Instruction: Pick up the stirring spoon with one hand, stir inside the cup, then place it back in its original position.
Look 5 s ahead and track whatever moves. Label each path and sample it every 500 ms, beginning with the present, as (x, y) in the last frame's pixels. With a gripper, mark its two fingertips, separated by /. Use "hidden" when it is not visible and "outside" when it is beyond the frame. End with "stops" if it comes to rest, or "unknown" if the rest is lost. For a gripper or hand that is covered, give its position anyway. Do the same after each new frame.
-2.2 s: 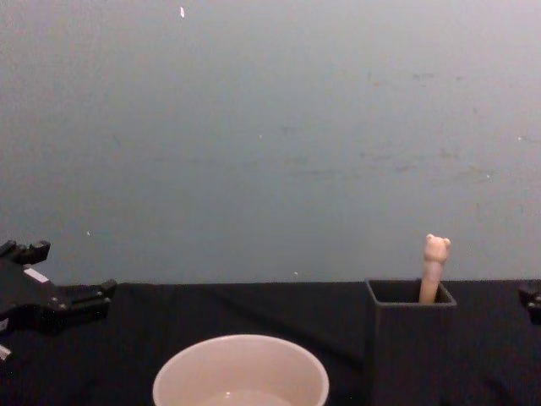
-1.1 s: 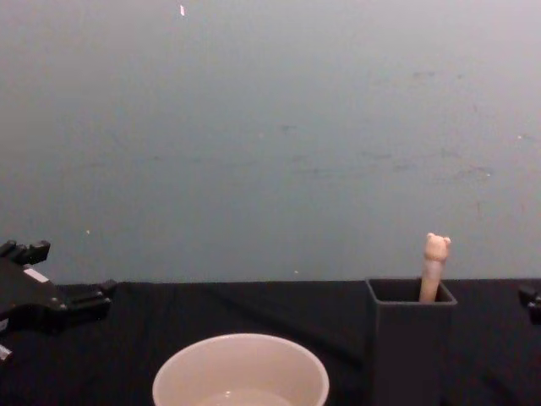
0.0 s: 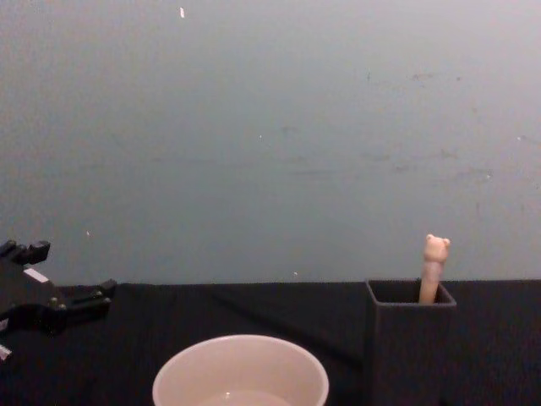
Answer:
metal spoon with pink bear handle: (423, 324) (423, 324) (423, 324) (423, 324) (424, 324) (424, 324) (426, 324) (430, 325) (430, 324) (425, 305) (414, 259)
robot's right gripper: outside (511, 306)/outside (444, 275)/(491, 251) (413, 269)/(461, 250) (411, 268)/(460, 249) (412, 268)/(459, 250) (422, 263)/(448, 253) (432, 260)/(443, 256) (432, 260)/(443, 256) (427, 245)/(438, 242) (437, 178)/(448, 178)

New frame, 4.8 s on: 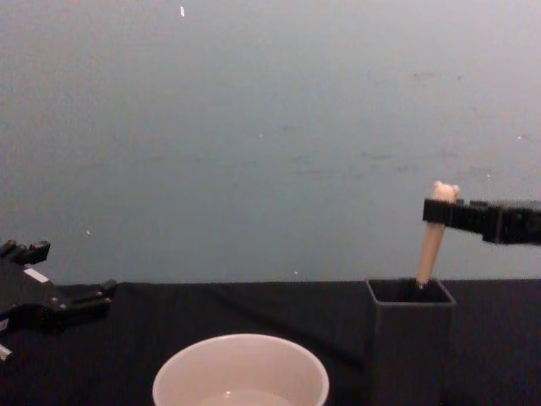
metal spoon with pink bear handle: (422, 280) (401, 227) (380, 173) (320, 246) (285, 309) (240, 350) (213, 348) (228, 329) (233, 344) (238, 358) (253, 343)
robot's right gripper: (432, 210)/(442, 209) (442, 123)/(452, 126) (400, 105)/(410, 109) (334, 170)/(345, 170) (286, 235)/(298, 230) (239, 276)/(252, 268) (196, 279)/(210, 272) (235, 252)/(248, 246) (280, 250)/(292, 246) (247, 283)/(259, 277) (212, 265)/(226, 260)

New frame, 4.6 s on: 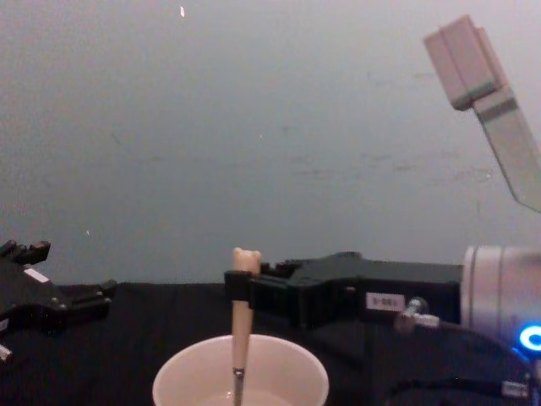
metal spoon with pink bear handle: (239, 361) (257, 338) (274, 316) (270, 328) (244, 355) (238, 336) (271, 322) (282, 338) (253, 348) (238, 334) (270, 331)
robot's right gripper: (235, 283)/(248, 276) (213, 261)/(227, 256) (255, 243)/(268, 238) (290, 261)/(301, 255) (243, 288)/(256, 280) (222, 262)/(236, 257) (269, 250)/(281, 245) (284, 267)/(296, 260) (235, 276)/(248, 269) (229, 261)/(243, 256) (272, 264)/(284, 258)

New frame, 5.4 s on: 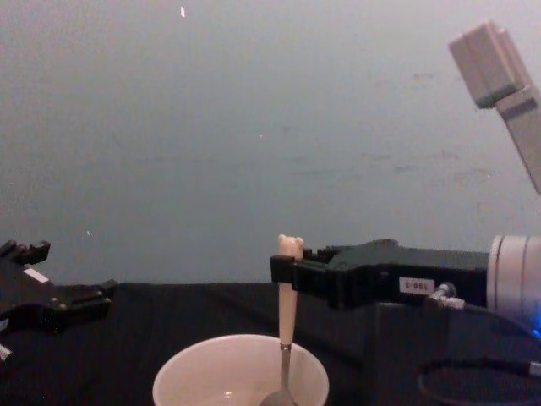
metal spoon with pink bear handle: (286, 340) (281, 316) (309, 248) (379, 167) (431, 166) (427, 228) (419, 273) (411, 318) (413, 323) (413, 322) (418, 323)
robot's right gripper: (280, 266)/(292, 261) (281, 242)/(294, 239) (321, 174)/(333, 175) (405, 91)/(415, 97) (462, 86)/(472, 91) (438, 159)/(448, 161) (419, 220)/(430, 220) (416, 252)/(427, 251) (416, 258)/(426, 256) (416, 257)/(427, 255) (403, 257)/(433, 252)

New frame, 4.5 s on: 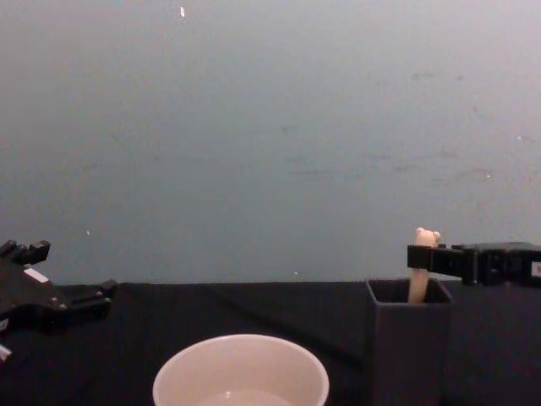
robot's right gripper: (416, 257)/(427, 255) (403, 257)/(433, 252) (395, 259)/(443, 251) (418, 162)/(477, 160) (473, 218)/outside (485, 280)/outside (485, 277)/outside stops

